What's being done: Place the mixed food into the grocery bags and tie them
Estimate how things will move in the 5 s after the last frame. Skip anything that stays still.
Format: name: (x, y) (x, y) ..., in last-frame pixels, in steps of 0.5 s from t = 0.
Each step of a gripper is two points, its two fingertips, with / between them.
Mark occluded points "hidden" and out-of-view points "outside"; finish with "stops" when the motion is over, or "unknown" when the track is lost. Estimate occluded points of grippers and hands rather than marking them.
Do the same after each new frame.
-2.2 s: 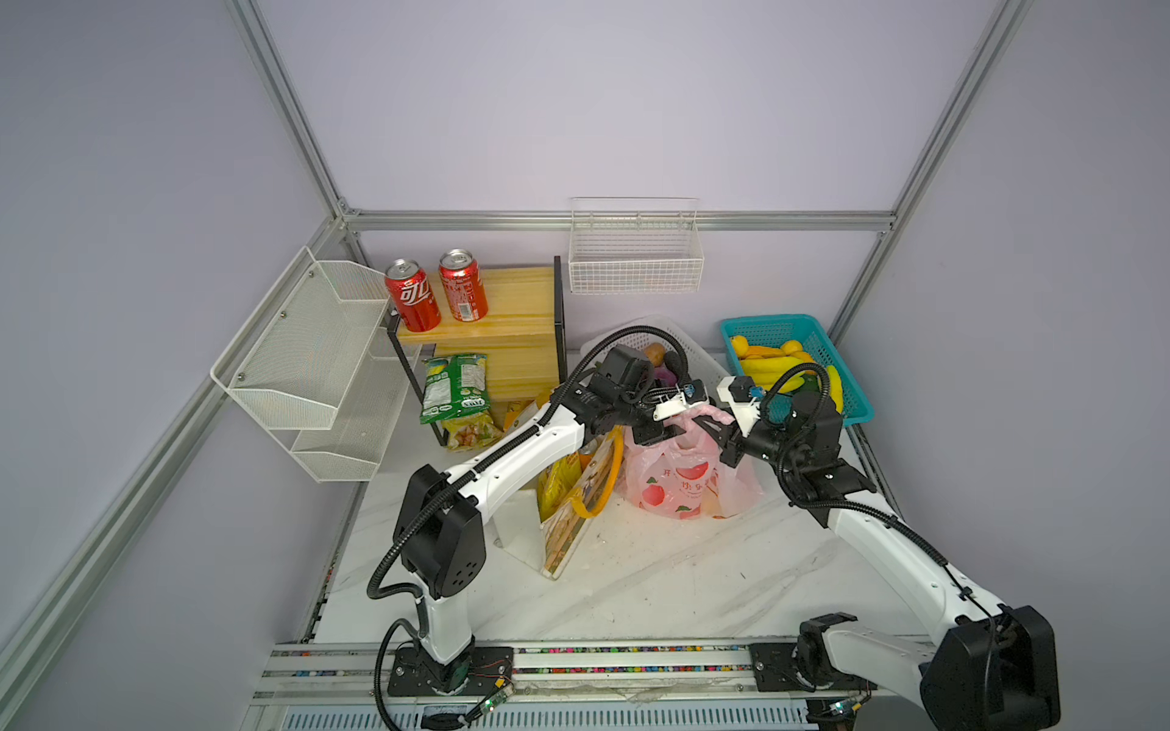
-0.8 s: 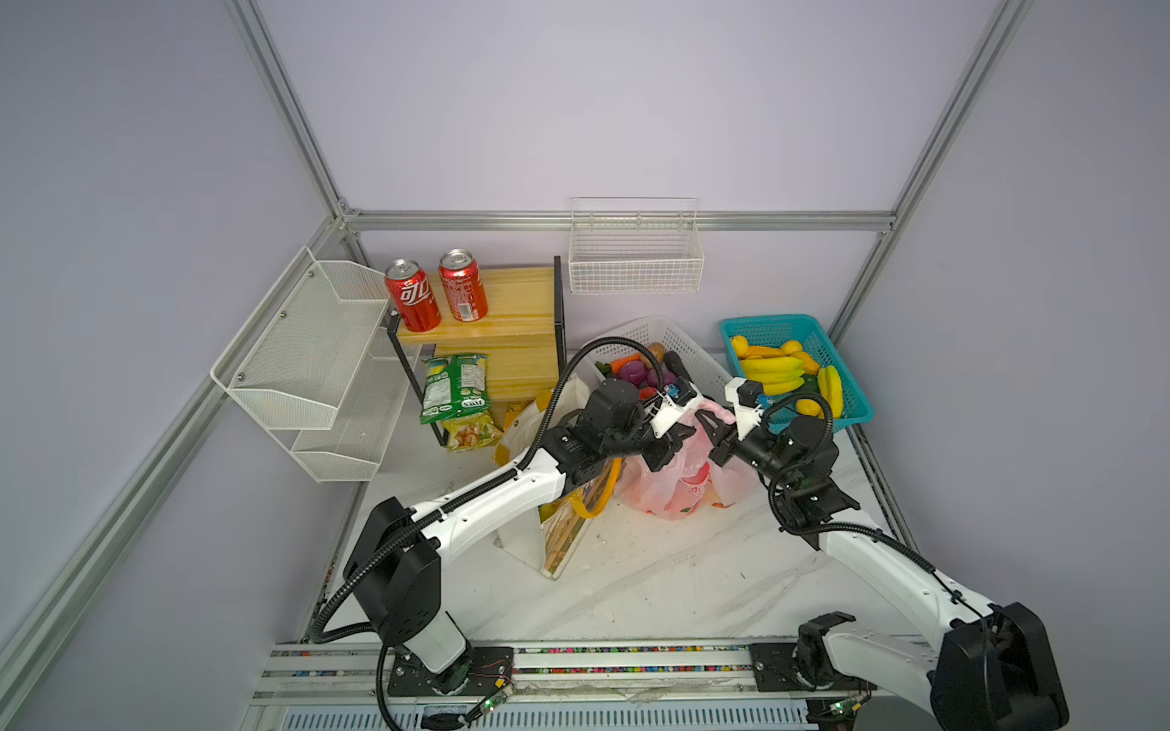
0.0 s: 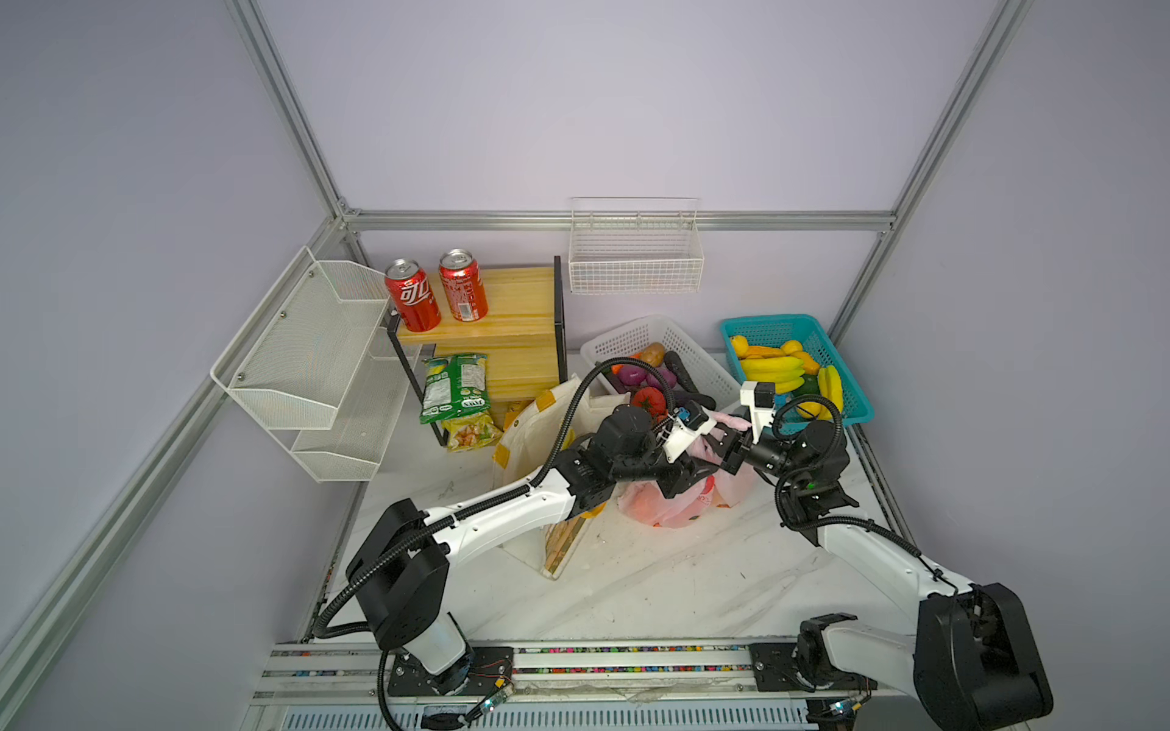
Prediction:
robot's left gripper: (707, 451)/(718, 469) (682, 452)/(698, 488) (648, 440)/(660, 462) (686, 483)/(689, 490) (697, 477)/(705, 498) (678, 446)/(689, 484) (650, 437)/(656, 450) (663, 452)/(668, 466) (678, 448)/(684, 465) (677, 444)/(678, 450) (673, 443)/(674, 444)
robot's right gripper: (691, 420)/(692, 419) (679, 426)/(680, 424) (675, 424)/(675, 423) (674, 423)/(674, 422) (679, 437)/(679, 436) stops

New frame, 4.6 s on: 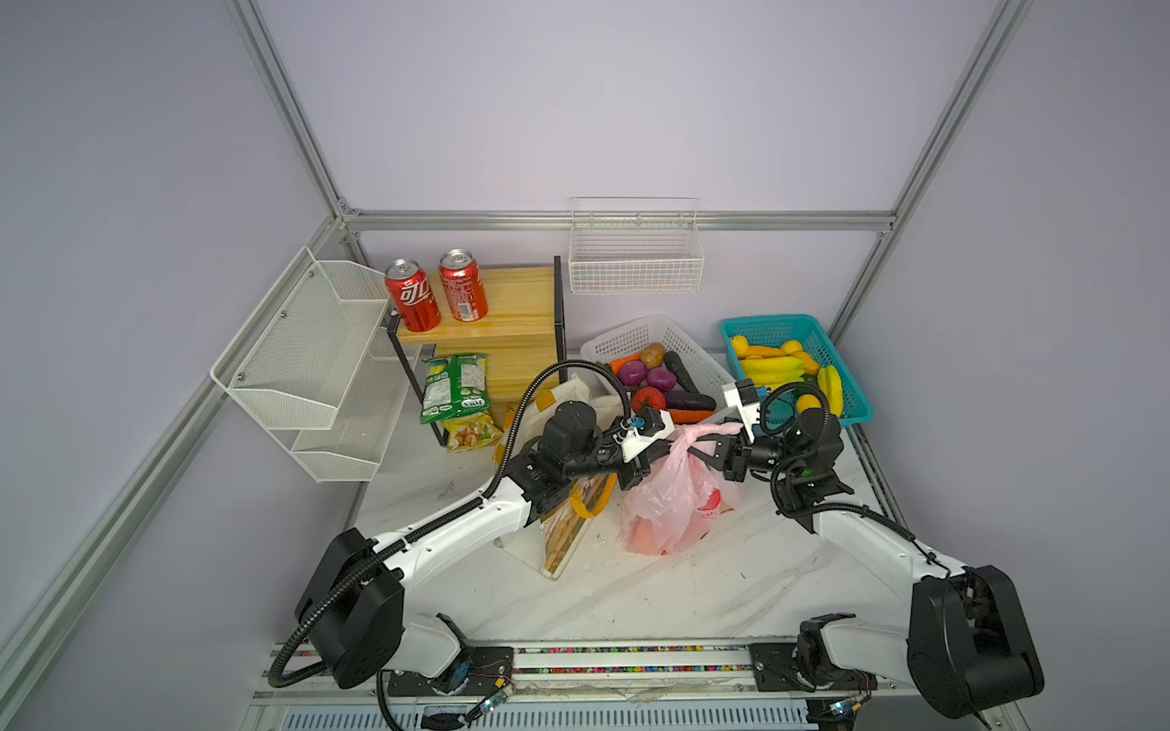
robot's left gripper: (676, 446)/(677, 448) (672, 442)/(673, 443) (673, 440)/(674, 441) (673, 440)/(674, 441) (674, 440)/(674, 441) (673, 439)/(673, 440) (665, 432)/(666, 433) (650, 430)/(651, 431) (641, 427)/(642, 429) (648, 409)/(649, 410) (649, 410)/(649, 411)
robot's right gripper: (679, 444)/(679, 443) (682, 445)/(686, 431) (710, 439)/(732, 423) (730, 439)/(744, 429) (723, 438)/(731, 432) (733, 438)/(736, 437) (742, 442)/(744, 441) (749, 450)/(750, 451) (752, 471)/(753, 472) (757, 457)/(758, 458) (756, 447)/(757, 447)

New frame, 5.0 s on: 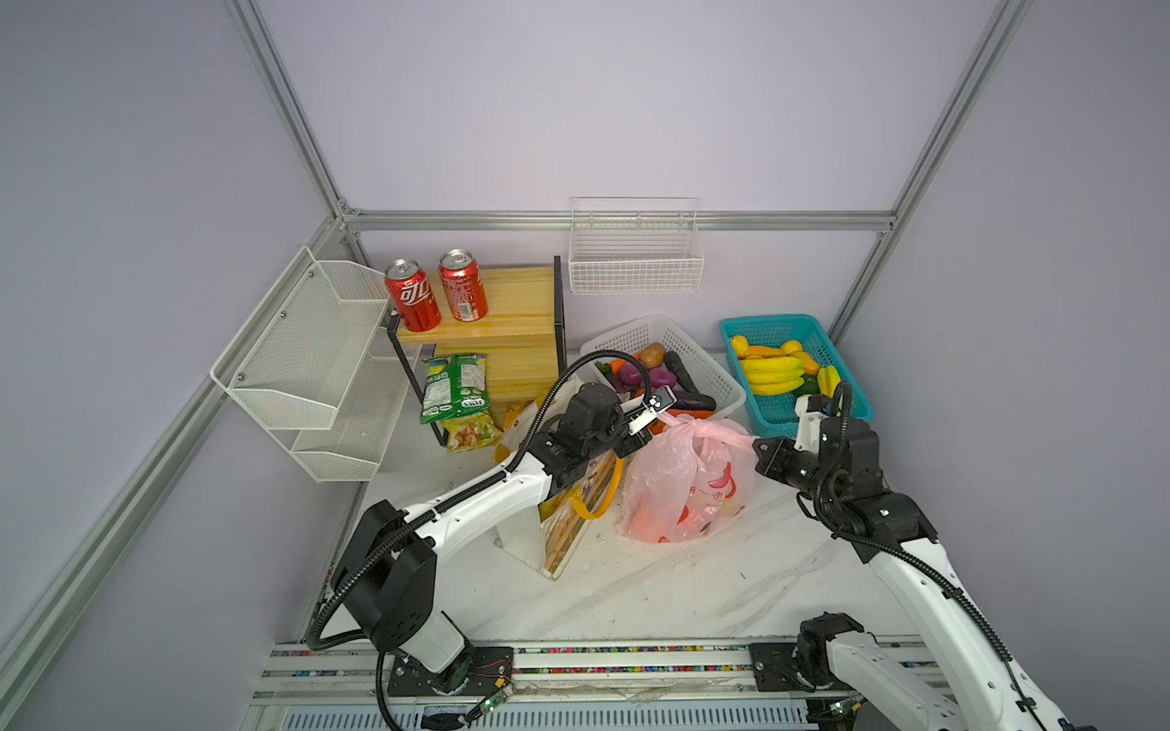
robot's left gripper: (649, 409)/(650, 410) (654, 401)/(655, 402) (649, 408)/(650, 409) (648, 407)/(648, 409) (639, 408)/(639, 409) (641, 412)/(642, 413) (645, 382)/(661, 400) (682, 416)/(711, 456) (696, 436)/(716, 482) (708, 442)/(723, 487) (710, 468)/(716, 484)
robot's right gripper: (756, 443)/(757, 444) (750, 445)/(751, 445) (760, 463)/(761, 463) (775, 474)/(776, 475) (784, 484)/(785, 485) (789, 483)/(790, 485) (785, 431)/(806, 440) (766, 397)/(806, 411) (776, 370)/(816, 387) (786, 380)/(828, 398) (788, 382)/(830, 400)

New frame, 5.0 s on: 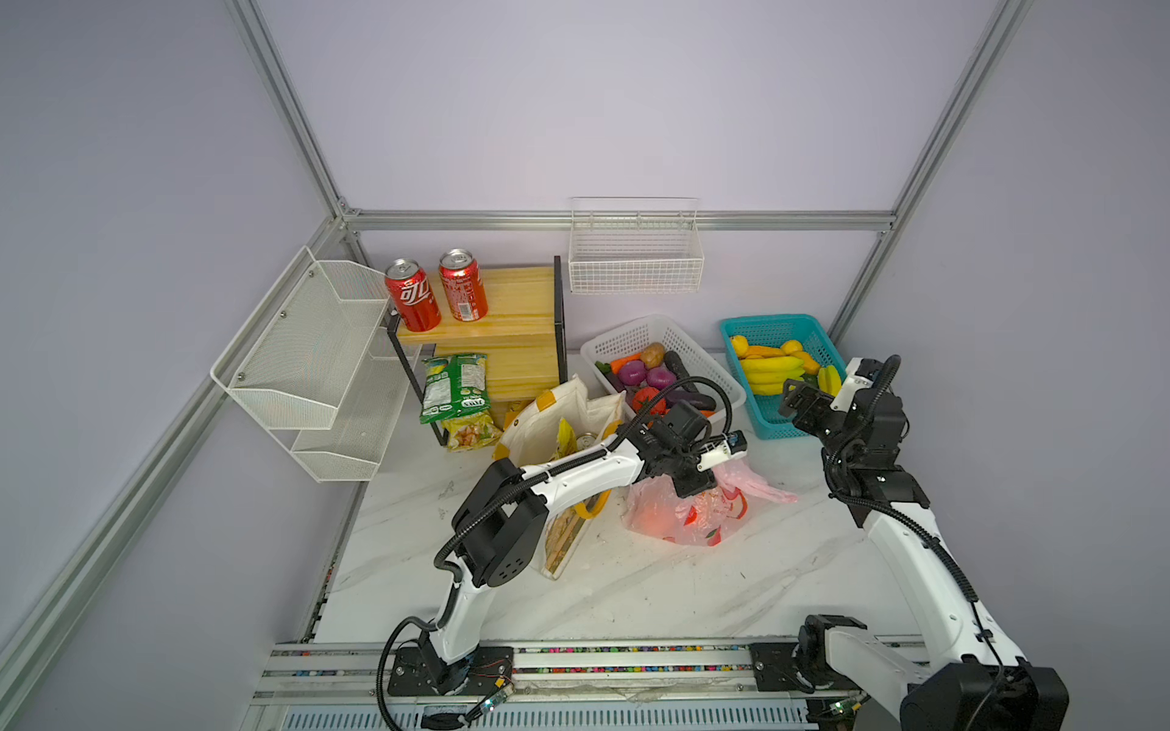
pink plastic bag: (691, 497) (707, 466) (638, 418) (571, 384) (551, 381) (551, 384) (549, 398) (566, 423) (570, 434) (575, 445) (580, 454)
robot's left gripper: (709, 469)/(715, 487) (720, 442)/(721, 444) (654, 391)/(655, 392) (556, 343)/(558, 343) (537, 344)/(539, 345) (544, 347)/(545, 348) (546, 364)/(547, 365) (563, 377)/(564, 377) (547, 409)/(549, 410) (566, 446)/(567, 447) (572, 478)/(574, 478)
robot's right gripper: (789, 381)/(831, 399) (813, 369)/(858, 390) (830, 356)/(875, 378) (760, 373)/(797, 383) (632, 414)/(665, 406) (599, 429)/(630, 423) (602, 431)/(614, 430) (608, 428)/(612, 428) (615, 430)/(619, 430) (622, 428)/(625, 428) (630, 428)/(633, 428)

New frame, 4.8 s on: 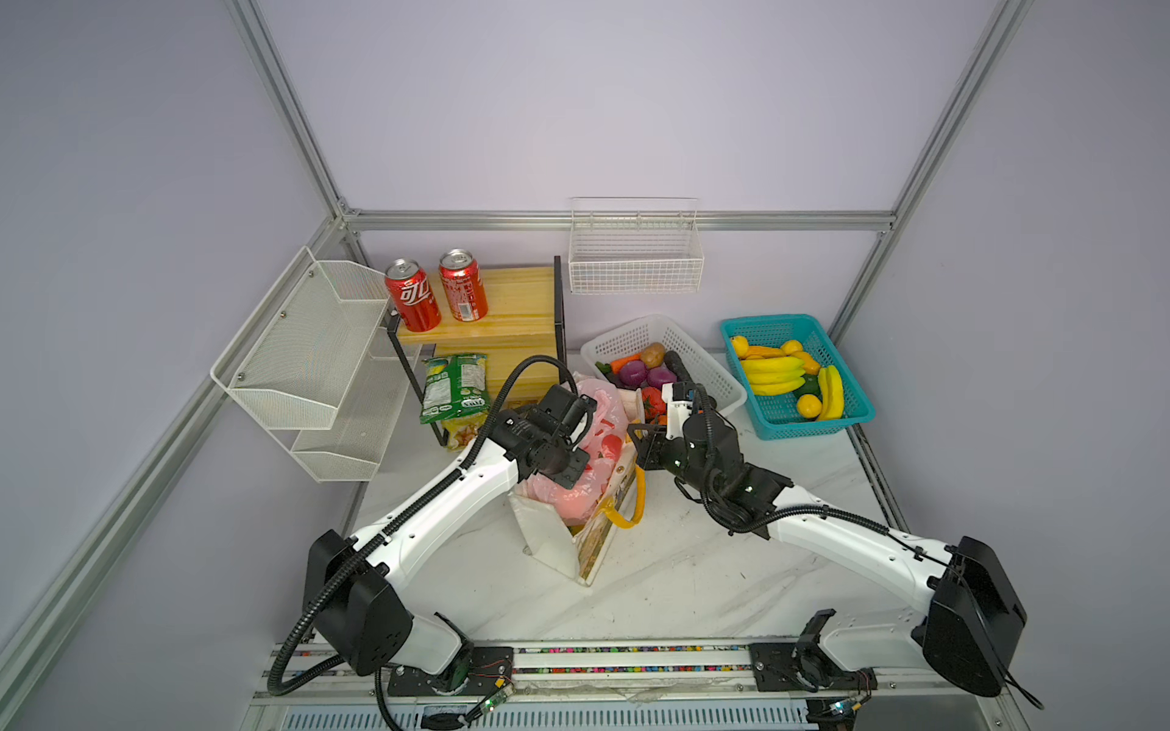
robot's left gripper: (568, 464)/(569, 464) (578, 478)/(590, 486) (555, 441)/(586, 462) (584, 406)/(607, 419) (587, 440)/(609, 452) (567, 397)/(604, 415) (435, 435)/(495, 429) (413, 454)/(463, 441) (442, 448)/(488, 443) stops
robot's right gripper: (630, 425)/(634, 425) (631, 432)/(635, 432) (634, 433)/(638, 433) (635, 433)/(639, 433) (636, 432)/(640, 432) (635, 428)/(653, 427) (679, 389)/(727, 390) (752, 412)/(798, 423) (749, 428)/(793, 435) (748, 411)/(791, 415) (746, 412)/(789, 416)

